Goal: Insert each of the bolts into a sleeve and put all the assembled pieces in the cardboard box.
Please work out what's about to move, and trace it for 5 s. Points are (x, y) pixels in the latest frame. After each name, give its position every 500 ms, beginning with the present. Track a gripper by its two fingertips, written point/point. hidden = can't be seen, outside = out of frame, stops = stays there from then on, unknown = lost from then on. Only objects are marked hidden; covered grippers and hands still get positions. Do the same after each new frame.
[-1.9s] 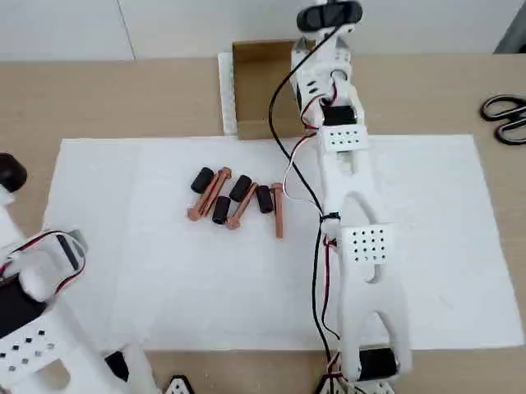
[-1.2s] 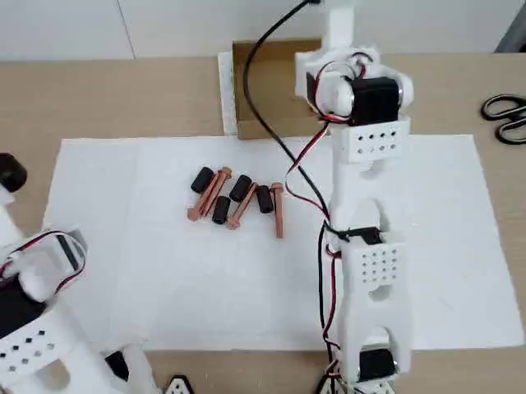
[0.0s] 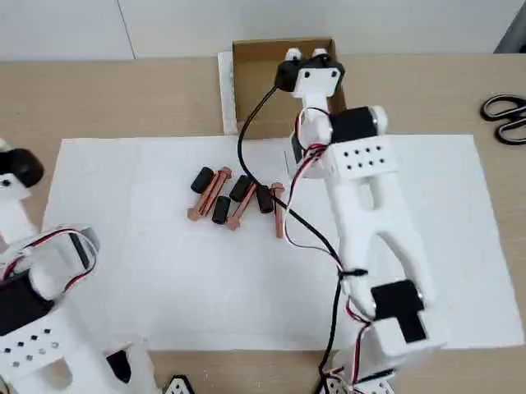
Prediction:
black sleeve: (264, 199) (264, 199) (264, 199) (264, 199) (264, 199) (257, 200) (255, 201) (258, 203) (260, 203) (262, 200) (277, 187)
left gripper: (94, 233)/(74, 242) (103, 232)/(82, 241) stops
right gripper: (294, 167)/(319, 163) (264, 195)/(285, 187) (258, 198)/(280, 191) (253, 201)/(275, 194) (251, 203)/(273, 195) (247, 201)/(266, 195) (246, 200)/(263, 196) (249, 202)/(265, 197) (251, 202)/(266, 197) (253, 200)/(268, 195) (268, 187)/(285, 182)

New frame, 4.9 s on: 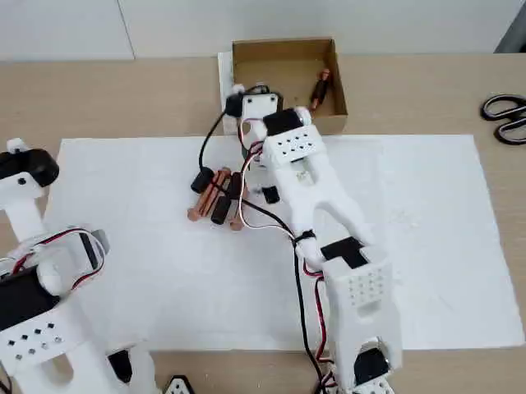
black sleeve: (269, 191) (311, 170) (340, 196) (339, 199) (338, 205) (337, 208) (339, 201) (343, 189) (347, 177) (377, 174) (396, 177)
left gripper: (105, 235)/(85, 243) (105, 235)/(85, 243) (105, 235)/(85, 243) (105, 235)/(85, 243) (105, 235)/(85, 243) (105, 235)/(85, 243) (113, 226)/(92, 233) (125, 212)/(103, 217) (137, 197)/(115, 201) (222, 190)/(201, 185) (289, 205)/(270, 196)
right gripper: (260, 191)/(276, 185) (302, 168)/(319, 166) (331, 192)/(348, 193) (330, 195)/(348, 195) (329, 201)/(346, 201) (329, 203)/(345, 204) (331, 197)/(348, 198) (335, 185)/(352, 186) (339, 173)/(356, 175) (369, 168)/(387, 172) (388, 171)/(406, 175)

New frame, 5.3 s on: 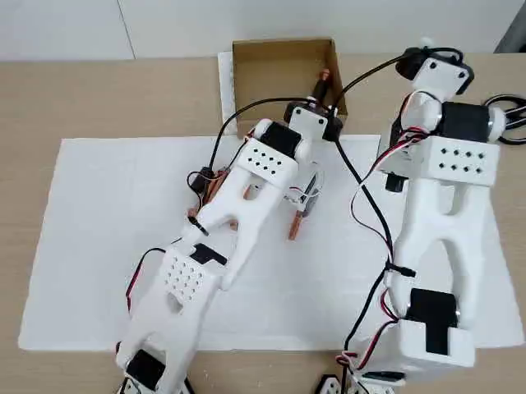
black sleeve: (397, 179) (395, 185) (394, 188) (394, 188) (394, 188) (394, 188) (394, 188) (395, 186) (407, 172) (420, 182) (420, 205)
copper-coloured bolt: (300, 213) (300, 213) (300, 213) (297, 212) (295, 211) (295, 211) (295, 211) (280, 178) (266, 142) (266, 102) (251, 79)
left gripper: (307, 214)/(289, 205) (314, 214)/(292, 202) (315, 215)/(293, 202) (308, 211)/(294, 202) (303, 207)/(295, 202) (303, 207)/(295, 202) (303, 207)/(295, 202) (287, 172)/(278, 169) (273, 134)/(263, 131) (273, 95)/(262, 91) (258, 71)/(246, 68)
right gripper: (389, 173)/(407, 177) (387, 179)/(405, 183) (386, 181)/(404, 185) (386, 181)/(404, 185) (386, 181)/(404, 185) (386, 181)/(404, 185) (386, 181)/(404, 185) (387, 179)/(405, 183) (397, 166)/(417, 170) (406, 173)/(430, 177) (405, 196)/(431, 197)

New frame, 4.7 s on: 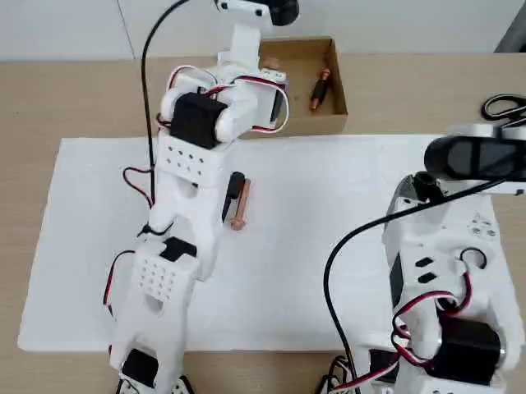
black sleeve: (426, 186) (414, 222) (402, 224) (339, 220) (303, 231) (295, 235) (290, 237) (282, 238) (275, 239) (275, 237) (277, 234)
copper-coloured bolt: (266, 83) (238, 75) (206, 133) (209, 158) (233, 158) (260, 151) (268, 148) (267, 153) (266, 158) (262, 168) (256, 179)
left gripper: (274, 76)/(262, 73) (245, 67)/(232, 63) (213, 130)/(199, 128) (217, 157)/(203, 154) (241, 153)/(227, 150) (269, 144)/(255, 142) (276, 141)/(262, 139) (275, 146)/(261, 145) (274, 152)/(260, 151) (269, 163)/(255, 163) (263, 176)/(249, 175)
right gripper: (411, 176)/(436, 180) (399, 213)/(426, 213) (388, 215)/(414, 217) (325, 214)/(351, 211) (289, 228)/(313, 221) (281, 232)/(305, 225) (276, 234)/(300, 227) (269, 235)/(293, 228) (262, 237)/(286, 229) (262, 235)/(286, 226) (264, 232)/(288, 223)

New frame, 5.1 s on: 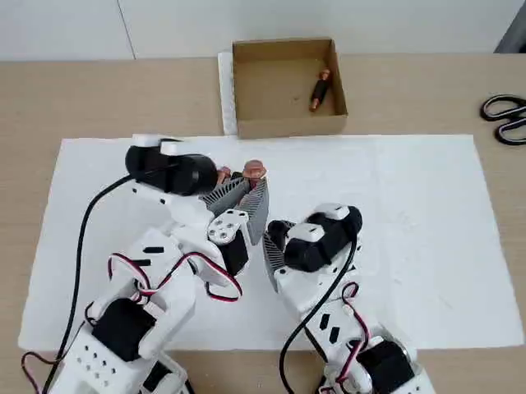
black sleeve: (278, 233) (278, 233) (277, 233) (275, 236) (275, 237) (274, 238) (273, 238) (271, 239) (272, 238) (277, 235) (317, 216)
copper-coloured bolt: (255, 181) (257, 180) (258, 180) (259, 183) (262, 184) (263, 189) (263, 197) (262, 210) (269, 230) (276, 231) (318, 210)
left gripper: (262, 178)/(248, 177) (265, 176)/(250, 176) (266, 176)/(251, 176) (267, 179)/(251, 179) (271, 181)/(256, 180) (272, 187)/(257, 186) (272, 196)/(257, 194) (271, 209)/(256, 208) (281, 226)/(249, 215) (186, 199)/(136, 199) (130, 204)/(84, 210)
right gripper: (265, 231)/(288, 222) (265, 231)/(288, 222) (264, 231)/(288, 222) (261, 235)/(286, 226) (261, 235)/(286, 226) (261, 236)/(285, 227) (260, 237)/(284, 228) (258, 238)/(282, 229) (260, 236)/(284, 228) (264, 232)/(288, 224) (305, 206)/(330, 204)

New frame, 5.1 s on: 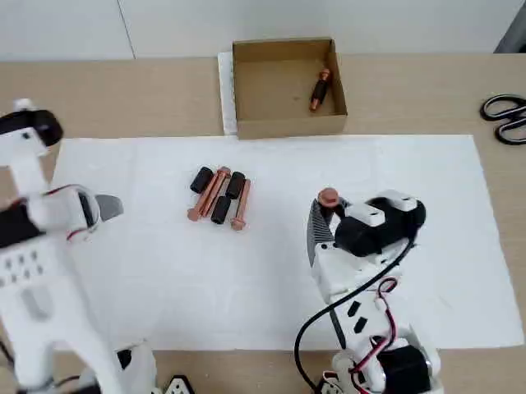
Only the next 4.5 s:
black sleeve: (327, 211) hidden hidden (307, 35) hidden hidden (307, 85) stops
copper-coloured bolt: (328, 205) hidden hidden hidden hidden hidden (307, 85) stops
left gripper: (122, 207)/(78, 213) (143, 221)/(99, 226) (152, 229)/(108, 234) (157, 233)/(113, 236) (166, 233)/(122, 234) (164, 225)/(119, 227) (164, 231)/(117, 234) stops
right gripper: (315, 200)/(340, 199) (327, 57)/(352, 57) (315, 15)/(337, 15) (298, 29)/(320, 29) (298, 26)/(327, 27) (269, 75)/(300, 69) (232, 132)/(260, 122) (207, 168)/(232, 158) (200, 177)/(223, 167) (202, 178)/(223, 170)

